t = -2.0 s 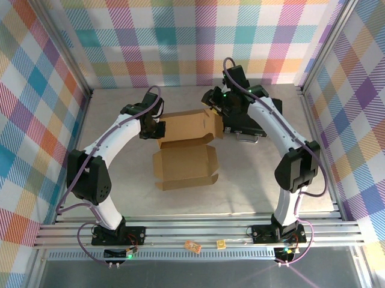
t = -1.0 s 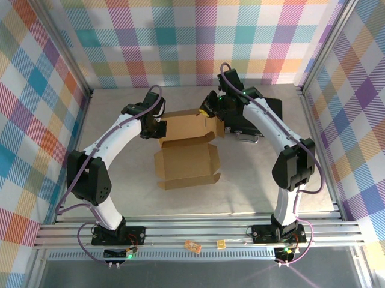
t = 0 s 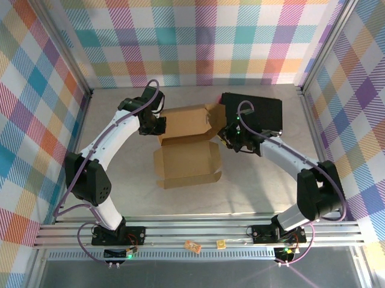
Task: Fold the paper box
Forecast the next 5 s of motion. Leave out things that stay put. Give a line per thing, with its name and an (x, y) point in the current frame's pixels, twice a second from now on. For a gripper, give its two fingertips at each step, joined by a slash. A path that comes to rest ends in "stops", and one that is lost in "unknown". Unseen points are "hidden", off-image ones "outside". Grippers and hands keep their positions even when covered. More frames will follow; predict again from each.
robot's left gripper: (158, 132)/(159, 132) (158, 131)/(159, 131) (157, 131)/(158, 131) (158, 131)/(159, 131) (158, 131)/(159, 131) (159, 131)/(160, 131) (160, 130)/(161, 130) (161, 133)/(162, 133) (168, 133)/(169, 133) (173, 135)/(174, 135) (173, 135)/(174, 135)
robot's right gripper: (219, 135)/(222, 139) (208, 129)/(212, 134) (205, 132)/(207, 134) (217, 115)/(227, 118) (218, 117)/(228, 116) (218, 117)/(218, 117) (218, 121)/(218, 121) (214, 107)/(230, 108) (229, 114)/(233, 118) (226, 124)/(228, 127) (218, 125)/(222, 125)

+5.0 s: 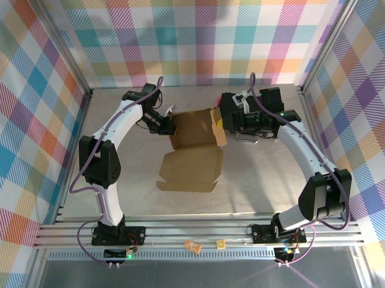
brown cardboard box: (194, 149) (194, 148) (194, 147) (194, 145) (196, 146) (197, 146) (198, 146) (200, 144) (201, 142) (200, 142) (197, 142)
robot's right gripper: (218, 125)/(222, 125) (213, 126)/(218, 125) (211, 125)/(218, 123) (213, 123)/(215, 122) (215, 122)/(215, 122) (213, 123)/(215, 122) (214, 122)/(217, 121) (216, 120)/(218, 119) (220, 115)/(221, 115) stops

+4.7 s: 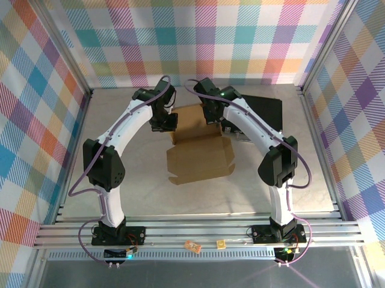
brown cardboard box: (198, 142) (197, 142) (195, 143) (195, 143) (194, 142) (194, 142) (195, 136) (191, 135) stops
robot's left gripper: (170, 131)/(170, 131) (168, 129)/(169, 129) (169, 131)/(169, 131) (163, 131)/(169, 130) (162, 130)/(172, 129) (165, 127)/(175, 125) (145, 122)/(155, 116) (158, 118)/(171, 117) (164, 117)/(176, 118) (168, 117)/(174, 118) (170, 118)/(171, 118)
robot's right gripper: (220, 116)/(220, 115) (219, 117)/(220, 117) (218, 118)/(219, 118) (218, 118)/(218, 118) (219, 120)/(219, 120) (218, 121)/(219, 121) (223, 125)/(224, 125) (220, 126)/(221, 126) stops

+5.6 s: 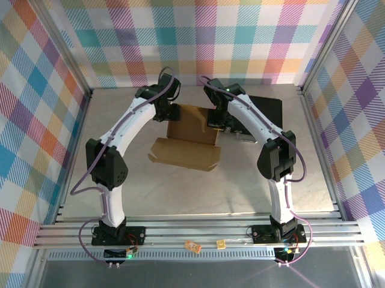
brown cardboard box: (190, 136) (191, 136) (192, 132) (191, 136) (187, 142) (179, 155) (179, 158) (180, 159) (181, 157) (178, 155) (173, 150)
robot's left gripper: (162, 116)/(175, 116) (139, 108)/(152, 101) (146, 145)/(160, 131) (161, 148)/(170, 140) (161, 143)/(161, 143) (159, 139)/(160, 139) (170, 138)/(171, 138) (173, 139)/(173, 139) (176, 136)/(176, 136) (172, 127)/(177, 133) (138, 126)/(153, 131)
robot's right gripper: (218, 128)/(218, 128) (222, 135)/(223, 135) (221, 140)/(222, 140) (218, 149)/(219, 149) (211, 151)/(215, 155) (200, 126)/(213, 136) (207, 142)/(217, 137) (197, 140)/(203, 130) (192, 132)/(194, 127) (193, 132)/(193, 132) (196, 133)/(196, 133)

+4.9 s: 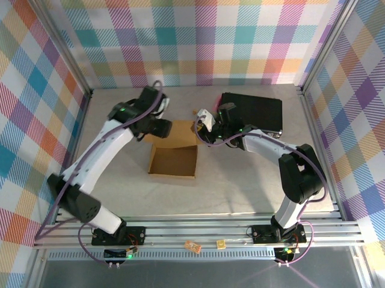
brown cardboard box: (173, 150) (174, 149) (174, 148) (174, 142) (174, 136) (172, 138) (171, 141) (171, 145) (171, 148) (173, 151) (176, 151)
robot's left gripper: (149, 122)/(164, 128) (135, 133)/(147, 135) (146, 128)/(151, 129) (149, 126)/(150, 126) (150, 121)/(150, 121) (148, 125)/(148, 125) (147, 129)/(147, 129) (147, 138)/(147, 138) (147, 144)/(148, 144) (149, 145)/(149, 145) (152, 142)/(152, 142)
robot's right gripper: (195, 132)/(195, 132) (197, 133)/(197, 133) (196, 133)/(196, 133) (195, 125)/(195, 125) (198, 123)/(199, 122) (193, 122)/(193, 122) (191, 120)/(191, 120) (190, 124)/(190, 124) (191, 129)/(191, 129) (192, 135)/(196, 134) (199, 132)/(208, 130)

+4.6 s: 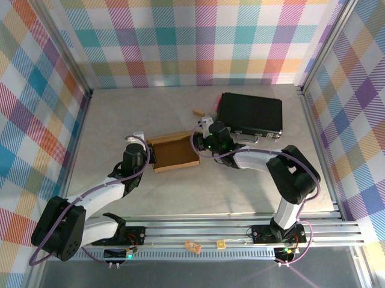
brown cardboard box: (174, 152) (176, 150) (178, 149) (179, 149) stops
robot's left gripper: (150, 145)/(150, 145) (153, 142)/(153, 142) (154, 140)/(154, 140) (154, 140)/(154, 140) (155, 138)/(156, 138) (156, 138)/(156, 138) (155, 138)/(156, 138) (157, 141)/(157, 141) (158, 153)/(160, 153) (155, 165)/(163, 162) (152, 176)/(160, 169)
robot's right gripper: (192, 136)/(197, 134) (202, 128)/(213, 126) (213, 115)/(219, 123) (205, 121)/(209, 129) (202, 122)/(207, 130) (198, 130)/(203, 138) (196, 131)/(200, 138) (198, 136)/(201, 141) (200, 139)/(203, 143) (202, 141)/(204, 145) (203, 143)/(206, 146)

